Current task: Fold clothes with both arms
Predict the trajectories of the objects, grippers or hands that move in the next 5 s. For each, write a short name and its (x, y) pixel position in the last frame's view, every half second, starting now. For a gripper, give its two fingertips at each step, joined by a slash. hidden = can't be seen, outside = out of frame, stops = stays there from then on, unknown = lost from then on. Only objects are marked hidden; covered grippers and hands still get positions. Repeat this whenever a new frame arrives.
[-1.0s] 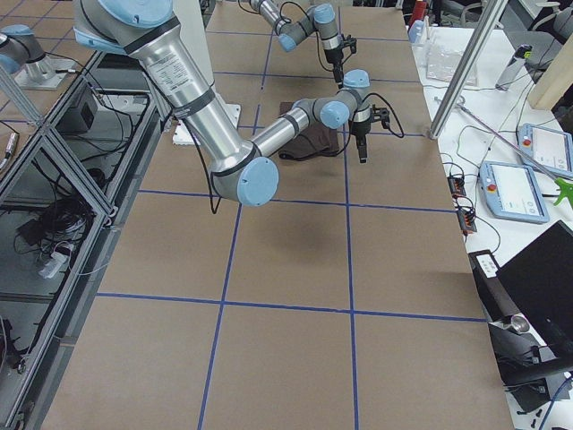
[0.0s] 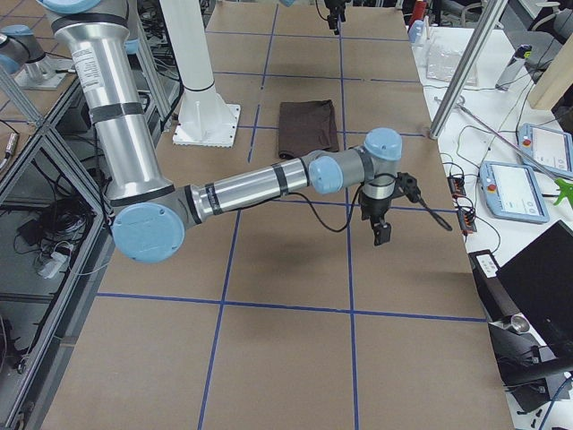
robot's left gripper: (343, 24)/(337, 36) (339, 4)/(335, 15) outside/(325, 4) outside/(317, 5) stops
robot's right gripper: (364, 222)/(376, 245) (317, 272)/(324, 302) (302, 269)/(306, 299) stops

